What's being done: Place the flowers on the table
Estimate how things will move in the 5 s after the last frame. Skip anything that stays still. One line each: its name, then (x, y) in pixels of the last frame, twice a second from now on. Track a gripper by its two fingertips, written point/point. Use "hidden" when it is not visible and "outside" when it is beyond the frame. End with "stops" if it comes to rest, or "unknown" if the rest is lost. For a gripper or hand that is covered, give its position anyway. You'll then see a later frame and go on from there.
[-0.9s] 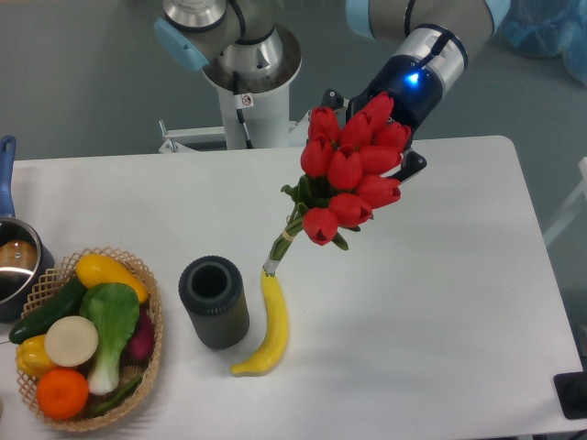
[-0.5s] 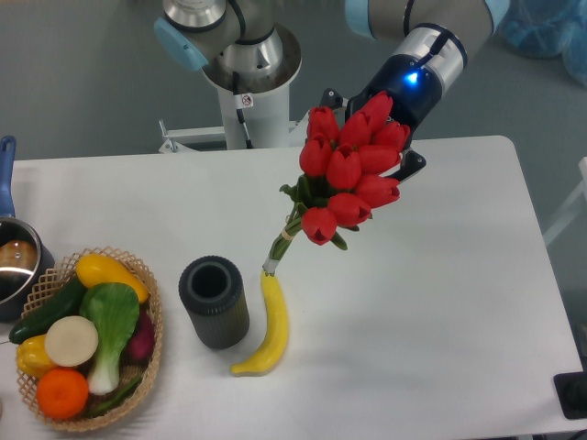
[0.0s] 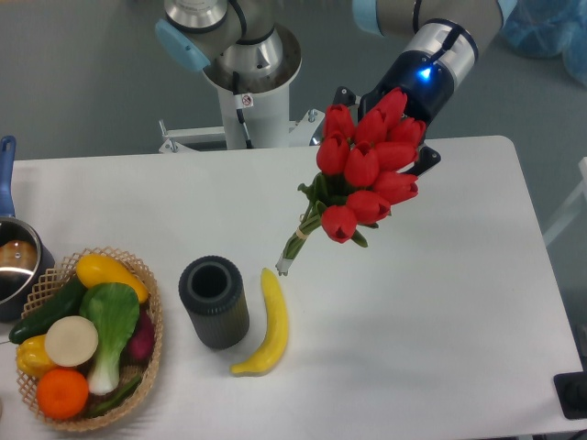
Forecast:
bouquet of red tulips: (360, 172) (365, 178) (396, 199) (427, 221) (418, 242) (409, 264) (399, 281) (386, 291) (375, 295) (369, 292) (369, 292)
gripper: (356, 205)/(323, 181) (358, 207)/(324, 183) (385, 225)/(350, 206) (433, 230)/(398, 220) (451, 238)/(419, 229) (437, 261)/(409, 250) (423, 275)/(396, 263) (411, 284)/(386, 271) (398, 289)/(373, 274) (426, 292)/(380, 267) (466, 285)/(411, 265)

